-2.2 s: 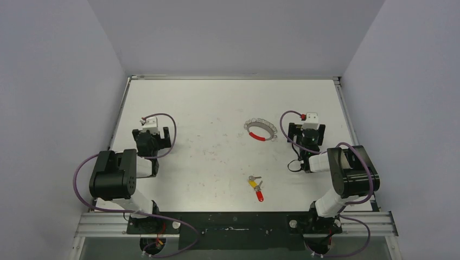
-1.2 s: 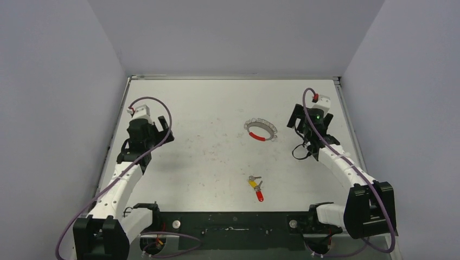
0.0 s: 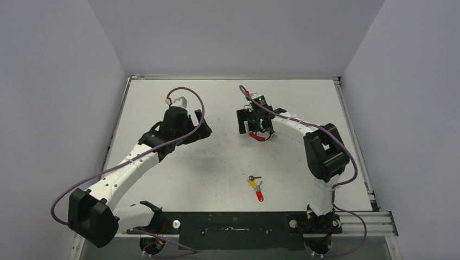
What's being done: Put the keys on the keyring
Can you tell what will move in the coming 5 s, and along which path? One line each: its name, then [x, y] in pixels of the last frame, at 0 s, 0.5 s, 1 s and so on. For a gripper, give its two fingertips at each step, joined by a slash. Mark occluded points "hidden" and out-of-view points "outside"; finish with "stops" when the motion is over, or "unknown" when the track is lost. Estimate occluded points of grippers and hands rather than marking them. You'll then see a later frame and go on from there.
large metal keyring with red grip: [260, 129] [250, 137] [227, 154] [226, 154] [226, 155] [223, 156] [223, 159] [223, 160] [219, 162] stops
robot's left gripper: [192, 136]/[210, 130] [185, 139]/[204, 133] [169, 139]/[189, 131] [173, 146]/[192, 138] [191, 160]/[205, 152] [204, 160]/[213, 156] [203, 159]/[211, 156] [201, 167]/[209, 164] [207, 164]/[212, 160] [199, 166]/[206, 162] [202, 171]/[209, 167]
robot's right gripper: [240, 131]/[257, 128] [229, 139]/[245, 134] [214, 156]/[230, 148] [251, 134]/[270, 132] [233, 151]/[248, 150] [232, 152]/[236, 152] [231, 165]/[238, 165] [234, 157]/[245, 156] [227, 168]/[231, 169] [228, 170]/[236, 169] [233, 173]/[240, 172]

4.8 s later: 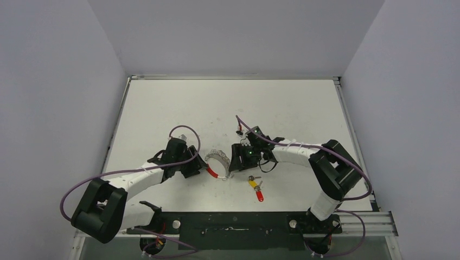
large metal keyring with red grip: [218, 164] [218, 164] [216, 164] [220, 165] [221, 165] [222, 167] [222, 170] [222, 172] [222, 173] [222, 173] [216, 175]
robot's right gripper: [230, 171]/[237, 170] [234, 179]/[239, 179] [227, 175]/[229, 176] [235, 167]/[237, 167] [241, 163]/[246, 163] [235, 167]/[236, 167] [237, 165]/[237, 165] [236, 168]/[242, 166] [241, 165]/[246, 166] [238, 168]/[239, 169] [227, 166]/[232, 165]

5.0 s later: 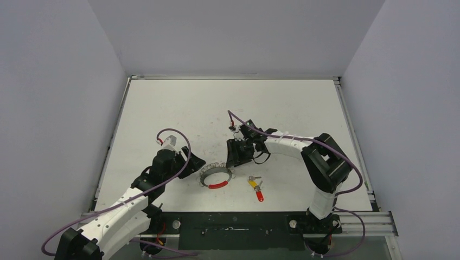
robot's left gripper: [196, 166]/[205, 162] [197, 168]/[205, 164] [197, 168]/[205, 163] [197, 168]/[206, 163] [197, 169]/[206, 164] [195, 169]/[201, 166] [196, 166]/[201, 164] [198, 169]/[204, 167] [202, 169]/[202, 169] [203, 168]/[203, 168] [210, 164]/[210, 164]
robot's right gripper: [227, 166]/[233, 165] [237, 169]/[243, 168] [233, 167]/[235, 168] [232, 166]/[233, 167] [221, 167]/[223, 168] [227, 168]/[229, 169] [233, 169]/[236, 168] [236, 168]/[239, 167] [237, 168]/[241, 167] [235, 166]/[246, 164] [240, 154]/[251, 152]

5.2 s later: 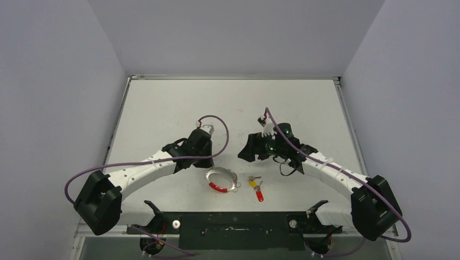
robot's left gripper: [213, 163]/[213, 163] [220, 159]/[220, 159] [226, 161]/[226, 161] [228, 163]/[228, 163] [226, 163]/[226, 163] [209, 161]/[215, 163] [204, 173]/[207, 173] [209, 165]/[213, 165] [203, 168]/[208, 168] [208, 177]/[211, 176] [210, 168]/[213, 168]
robot's right gripper: [239, 155]/[249, 152] [238, 151]/[246, 139] [232, 163]/[234, 152] [231, 167]/[232, 161] [229, 167]/[229, 161] [228, 165]/[231, 158] [231, 183]/[234, 178] [219, 197]/[221, 192] [234, 168]/[241, 157] [231, 186]/[236, 178] [220, 194]/[223, 187]

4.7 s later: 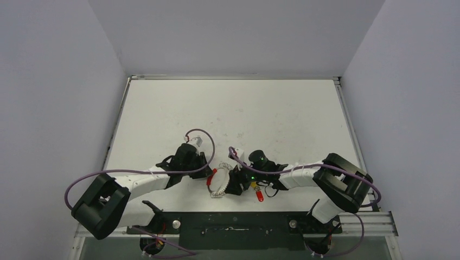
robot's left gripper: [211, 173]/[213, 173] [206, 166]/[210, 166] [192, 164]/[206, 164] [204, 175]/[211, 174] [210, 177]/[216, 176] [214, 174]/[217, 173] stops
robot's right gripper: [225, 191]/[229, 185] [222, 189]/[228, 175] [239, 155]/[254, 147] [235, 169]/[246, 165] [225, 174]/[232, 171] [219, 176]/[222, 174] [226, 169]/[230, 166] [229, 176]/[234, 172] [228, 173]/[236, 167] [223, 174]/[231, 167] [226, 171]/[231, 167]

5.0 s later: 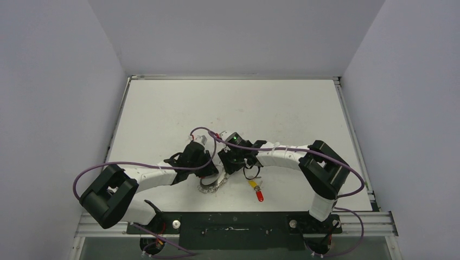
robot's left gripper: [217, 172]/[218, 172] [217, 172]/[218, 172] [217, 174]/[218, 174] [220, 169]/[223, 169] [229, 164]/[230, 164] [233, 164]/[233, 164] [234, 161]/[236, 161] [215, 164]/[221, 165] [198, 183]/[205, 182] [203, 185]/[208, 185] [203, 184]/[207, 184]
robot's right gripper: [226, 171]/[231, 167] [222, 162]/[229, 158] [225, 164]/[229, 162] [233, 167]/[237, 165] [238, 164]/[242, 163] [237, 162]/[243, 161] [237, 158]/[247, 154] [236, 153]/[246, 144] [233, 166]/[242, 157] [231, 177]/[238, 171] [234, 178]/[240, 173]

